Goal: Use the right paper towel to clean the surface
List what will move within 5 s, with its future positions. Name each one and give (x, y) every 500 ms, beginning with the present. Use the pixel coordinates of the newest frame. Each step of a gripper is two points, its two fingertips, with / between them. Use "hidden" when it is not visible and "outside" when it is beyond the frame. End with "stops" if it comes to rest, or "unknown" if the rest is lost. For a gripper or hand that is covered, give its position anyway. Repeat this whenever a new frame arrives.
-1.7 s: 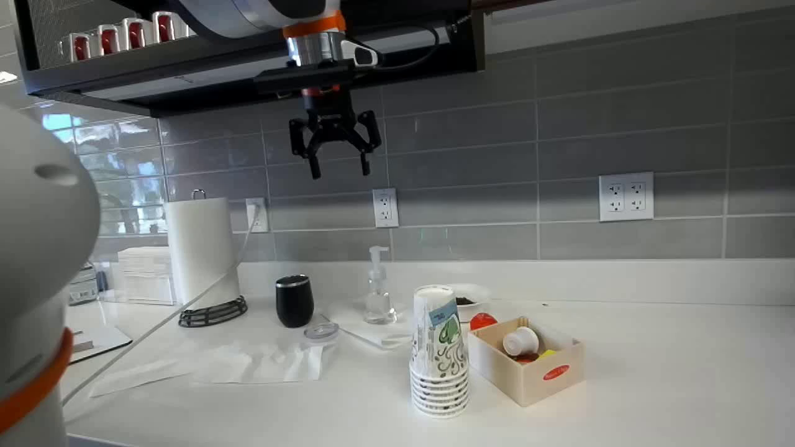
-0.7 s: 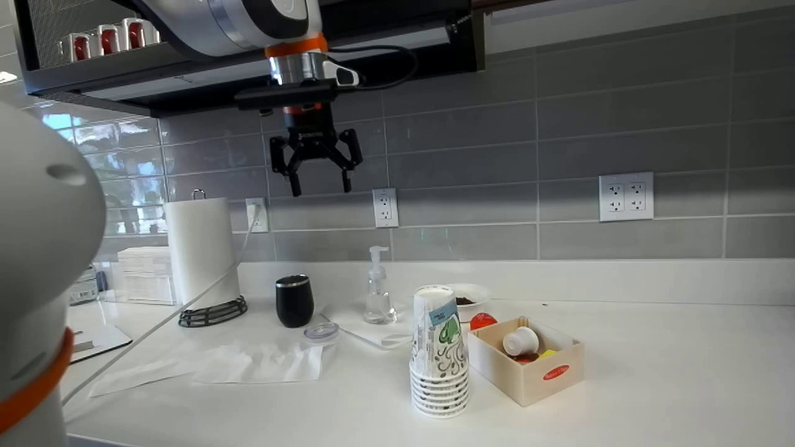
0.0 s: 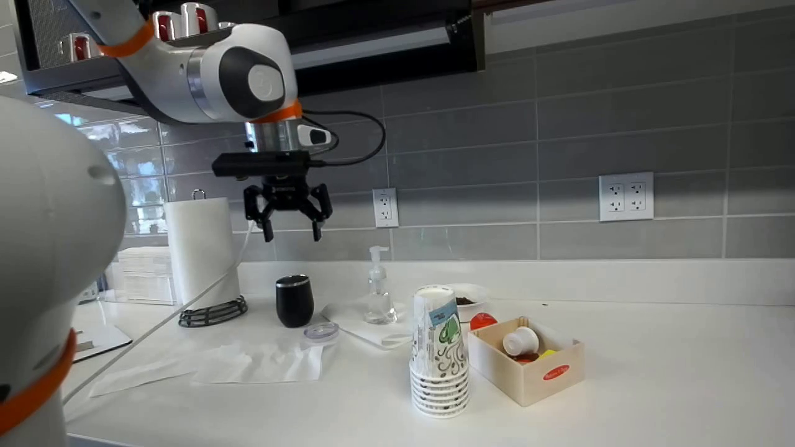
white paper towel: (263, 364) (263, 364) (263, 364) (263, 364) (263, 363) (264, 358) (266, 356) (260, 354) (224, 360) (223, 376) (229, 387)
flat white paper towel: (149, 374) (149, 374) (149, 374) (149, 374) (149, 374) (149, 374) (149, 374) (143, 375) (128, 379) stops
gripper: (316, 240)/(272, 242) (300, 288)/(256, 286) (296, 330)/(252, 327) (298, 349)/(256, 346) (301, 356)/(261, 354) (293, 362)/(274, 360) (285, 360)/(284, 360) (279, 357)/(278, 357) (244, 362)/(244, 361) (224, 386)/(224, 386) (256, 396)/(256, 396)

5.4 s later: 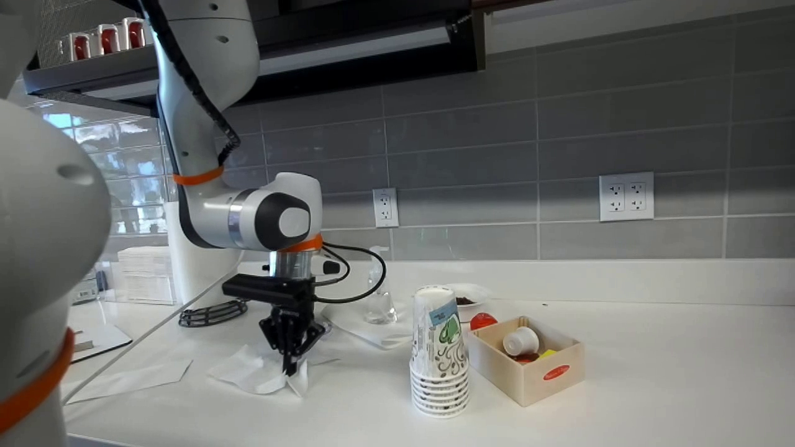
white paper towel: (267, 371) (251, 367) (265, 376) (281, 386) (297, 392) (313, 372) (296, 371) (271, 398) (291, 401) (333, 389) (343, 366)
gripper: (290, 374)/(289, 374) (277, 369)/(276, 369) (254, 388)/(254, 388) (268, 415)/(268, 414) (327, 400)/(326, 400) (343, 376)/(342, 376) (317, 374)/(317, 374) (290, 409)/(290, 409) (318, 424)/(317, 424) (364, 394)/(363, 393) (360, 371)/(359, 371)

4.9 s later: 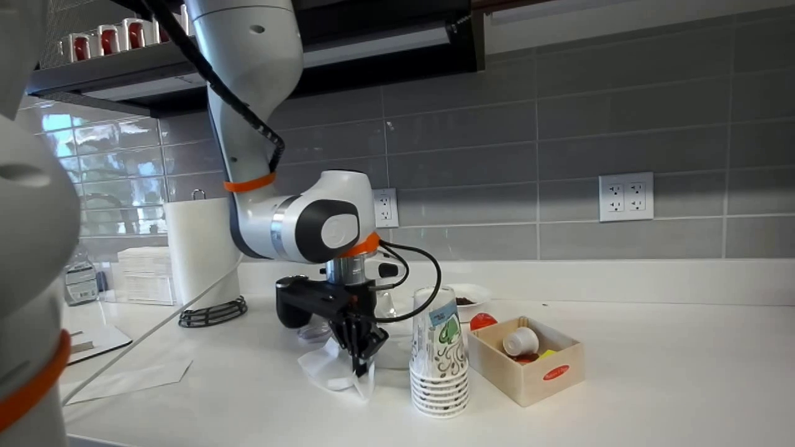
white paper towel: (345, 368) (328, 360) (299, 394) (329, 409) (351, 397) (367, 374) (368, 366) (352, 356) (304, 383) (286, 406) (282, 395)
gripper: (361, 373)/(360, 373) (339, 372)/(338, 372) (320, 405)/(320, 404) (338, 437)/(337, 437) (374, 411)/(374, 411) (385, 379)/(384, 379) (386, 373)/(385, 373) (357, 366)/(357, 366) (322, 394)/(321, 394) (296, 425)/(296, 425) (330, 394)/(330, 394)

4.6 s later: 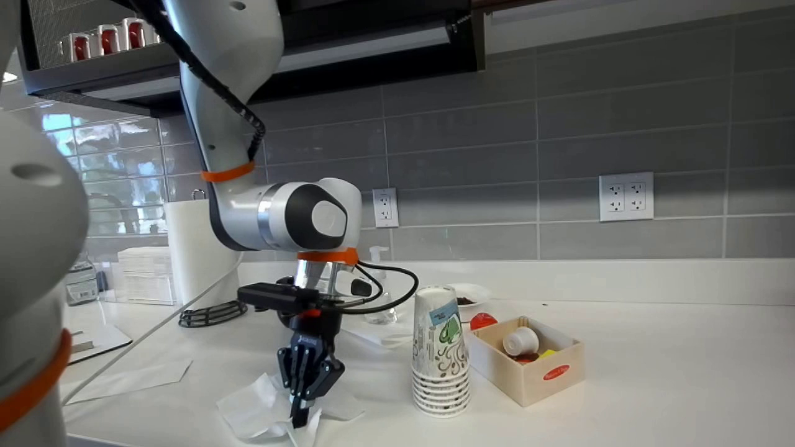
white paper towel: (283, 410) (281, 392) (279, 374) (273, 370) (263, 376) (276, 376) (265, 367) (230, 372) (231, 363) (242, 349) (249, 337)
gripper: (299, 425)/(299, 425) (332, 388)/(332, 388) (314, 370)/(313, 370) (282, 372)/(281, 372) (278, 380)/(278, 380) (298, 383)/(297, 382) (289, 369)/(288, 369) (253, 376)/(252, 376) (274, 386)/(273, 386) (287, 355)/(286, 355) (264, 324)/(264, 324)

